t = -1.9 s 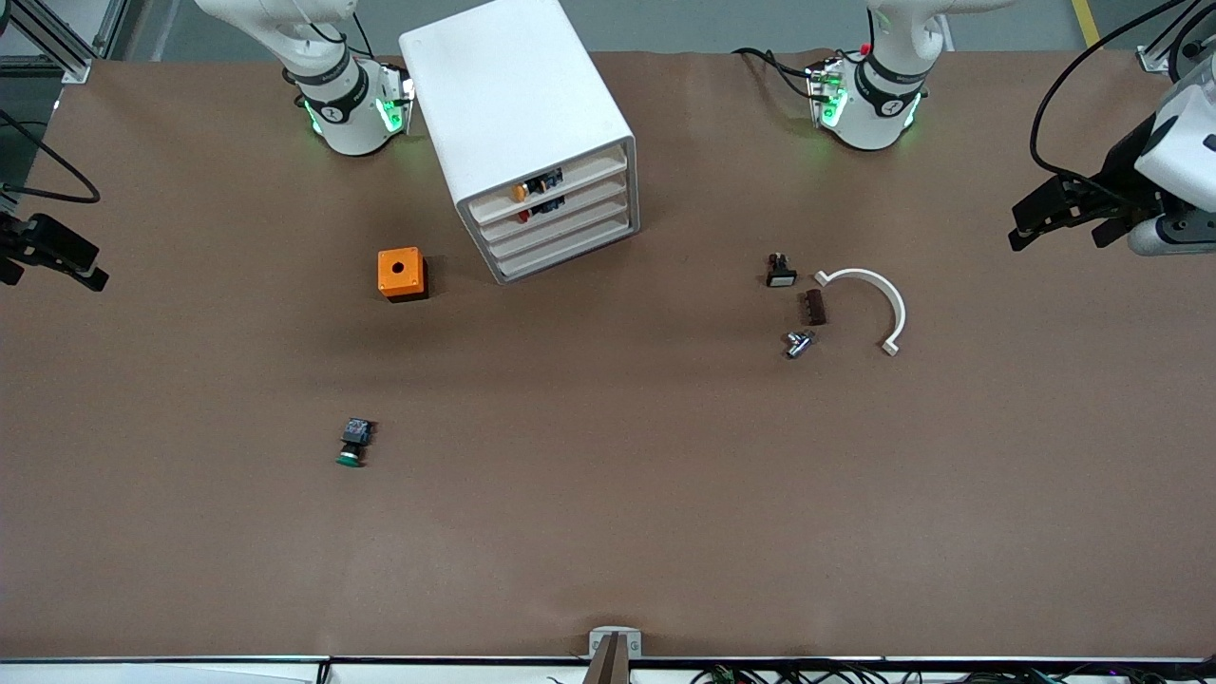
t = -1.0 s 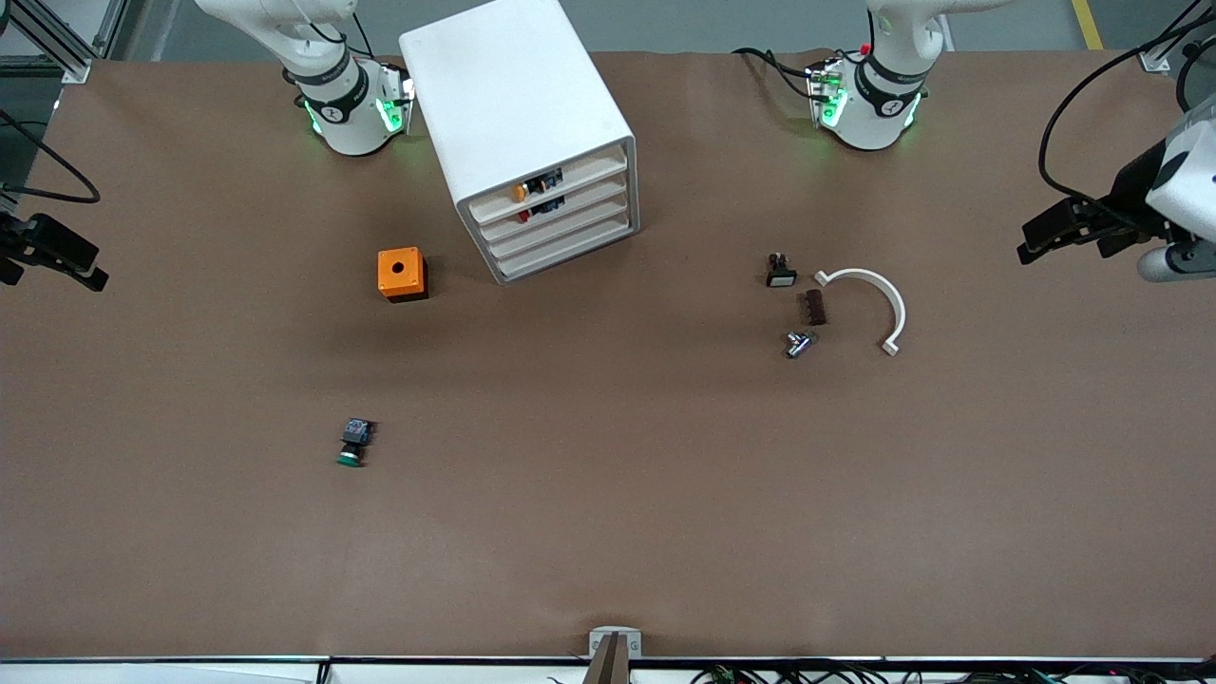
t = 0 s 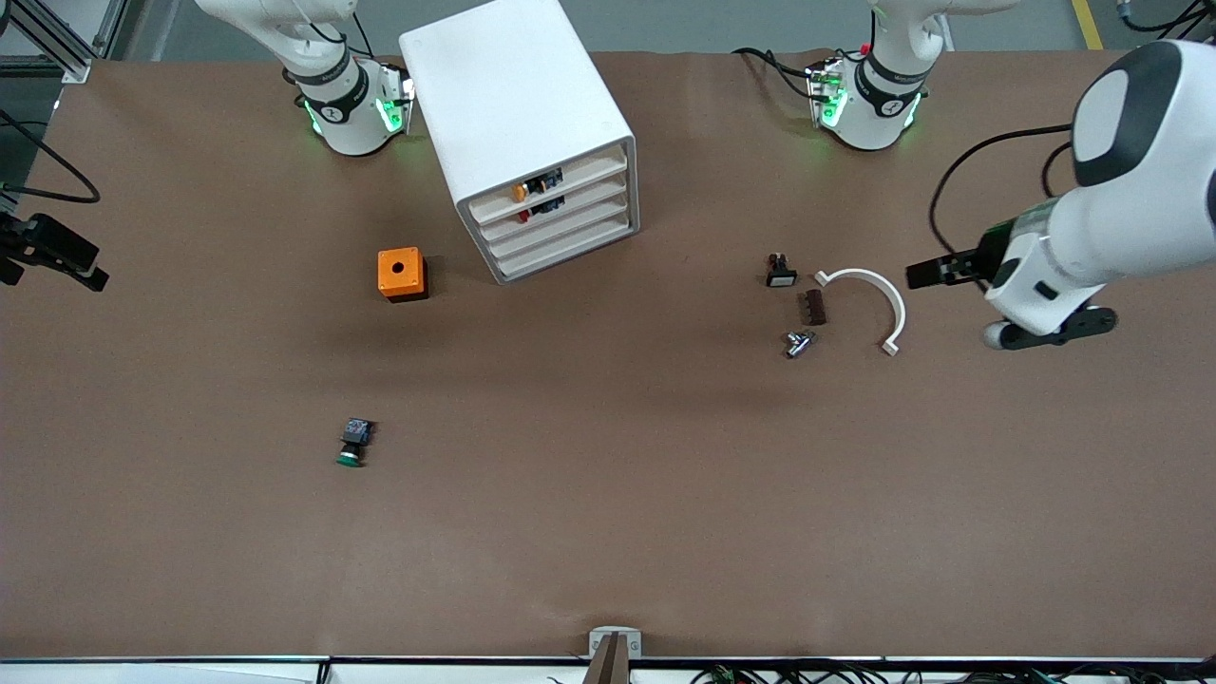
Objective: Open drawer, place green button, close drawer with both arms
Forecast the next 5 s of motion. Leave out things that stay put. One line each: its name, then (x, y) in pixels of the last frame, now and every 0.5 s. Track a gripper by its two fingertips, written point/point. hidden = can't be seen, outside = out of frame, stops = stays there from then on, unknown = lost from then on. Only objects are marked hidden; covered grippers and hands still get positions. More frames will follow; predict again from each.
white drawer: (541, 182) (541, 182) (541, 182) (541, 182) (541, 182) (541, 182) (541, 182) (541, 182) (544, 190) (559, 220) (572, 251)
robot's left gripper: (908, 281)/(971, 268) (783, 305)/(828, 264) (703, 313)/(730, 261) (646, 296)/(657, 250) (626, 274)/(627, 242) (606, 240)/(607, 217) (596, 217)/(596, 202) (595, 210)/(595, 204) (597, 215)/(597, 210) (616, 248)/(615, 243) (630, 278)/(630, 273)
robot's right gripper: (21, 278)/(100, 284) (21, 278)/(101, 284) (22, 278)/(101, 284) (22, 278)/(101, 284) (22, 278)/(101, 284) (22, 278)/(101, 284) (22, 278)/(101, 284) (22, 278)/(101, 284) (22, 278)/(101, 284) (87, 309)/(163, 310) (181, 356)/(248, 352)

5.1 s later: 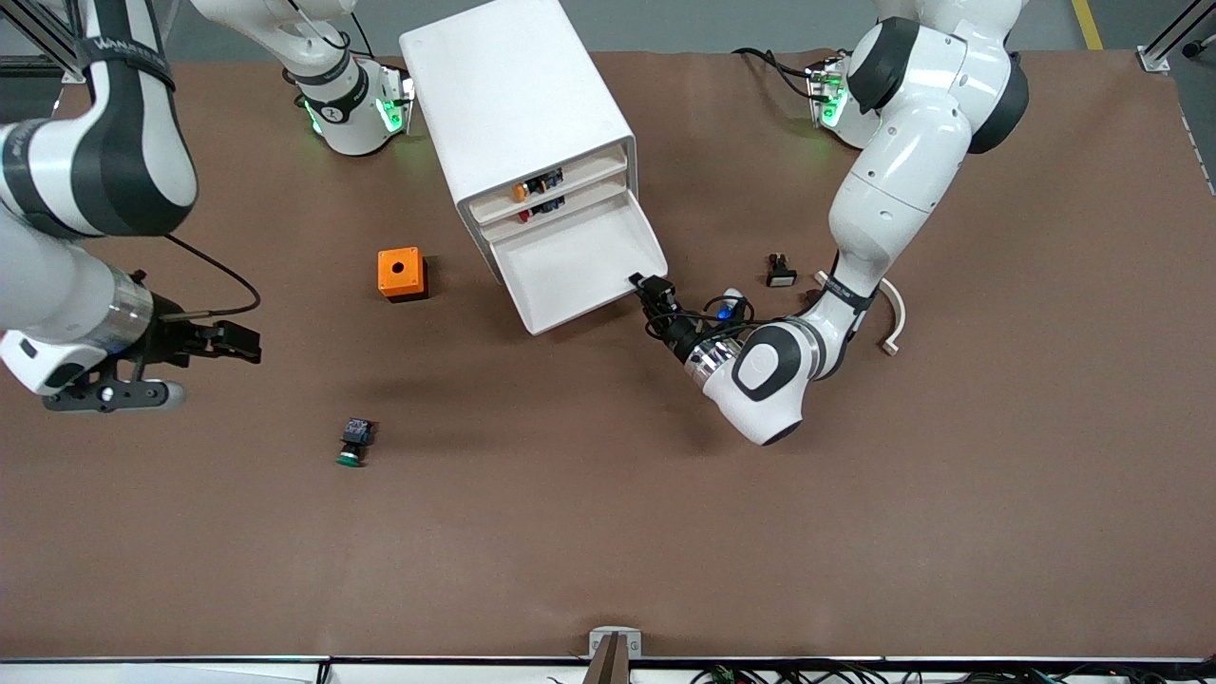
green push button: (353, 443) (353, 443) (353, 443) (353, 443) (355, 443) (357, 443) (388, 414) (442, 371) (520, 321) (558, 300) (564, 299)
robot's left gripper: (631, 279)/(630, 274) (634, 303)/(643, 275) (640, 334)/(660, 291) (648, 352)/(678, 307) (643, 383)/(677, 341) (643, 413)/(677, 373) (647, 417)/(684, 379) (643, 413)/(681, 376) (642, 413)/(681, 378) (637, 407)/(679, 376) (611, 382)/(657, 355)
robot's right gripper: (187, 359)/(254, 355) (257, 381)/(316, 379) (309, 404)/(361, 411) (333, 419)/(379, 431) (347, 425)/(370, 432) (350, 428)/(369, 435) (384, 398)/(403, 410) (449, 347)/(465, 364) (540, 294)/(552, 314) (579, 278)/(588, 298) (570, 273)/(585, 305)

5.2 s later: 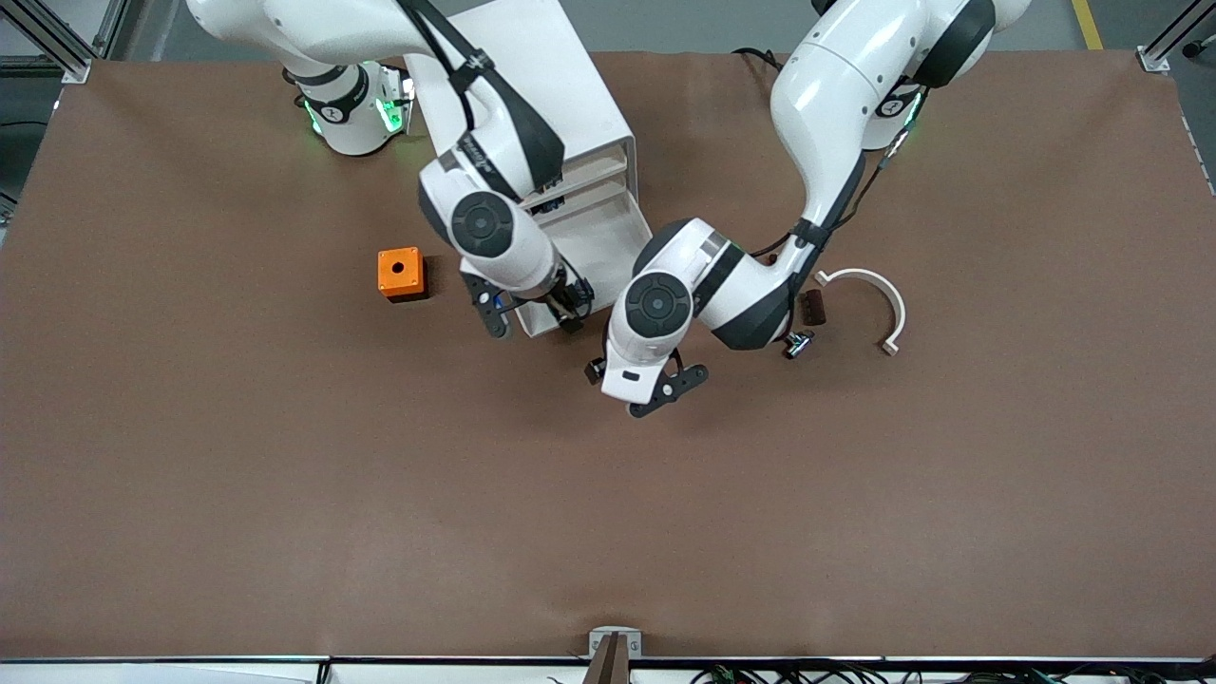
green push button: (566, 298) (566, 298) (564, 295) (552, 274) (541, 250) (536, 232) stops
white drawer: (574, 255) (574, 255) (572, 251) (562, 230) (551, 205) (542, 185) stops
robot's left gripper: (603, 372)/(649, 346) (594, 352)/(639, 328) (579, 324)/(624, 302) (563, 302)/(606, 279) (552, 282)/(594, 257) (546, 261)/(585, 235) (542, 256)/(582, 228) (565, 294)/(608, 268) (658, 328)/(712, 306) (817, 309)/(882, 295) (923, 297)/(992, 286)
robot's right gripper: (550, 273)/(573, 316) (408, 322)/(448, 361) (270, 376)/(322, 397) (145, 372)/(206, 377) (114, 362)/(182, 363) (76, 347)/(150, 351) (67, 334)/(142, 338) (79, 335)/(155, 337) (67, 322)/(144, 324) (52, 309)/(131, 312) (44, 308)/(124, 311)

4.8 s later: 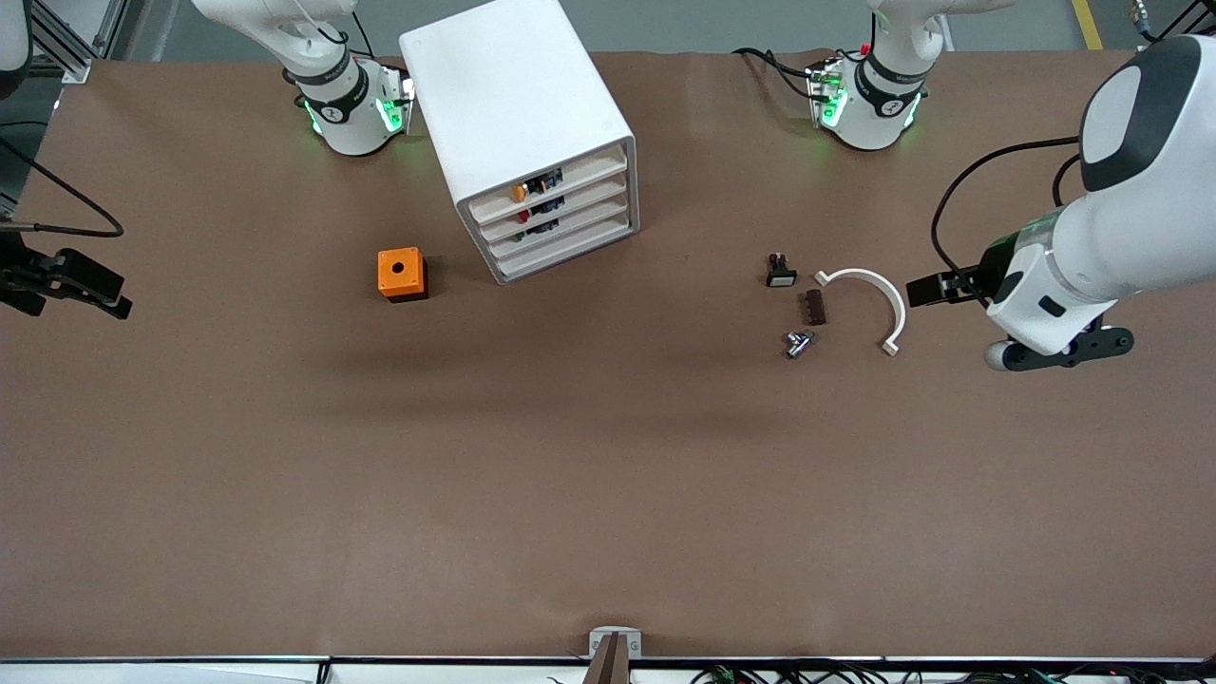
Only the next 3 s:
robot's left gripper: (910, 299)/(979, 288) (952, 286)/(1023, 280) (1004, 266)/(1076, 262) (1040, 243)/(1118, 238) (1050, 240)/(1130, 236) (1032, 239)/(1113, 237) (1033, 235)/(1115, 232)

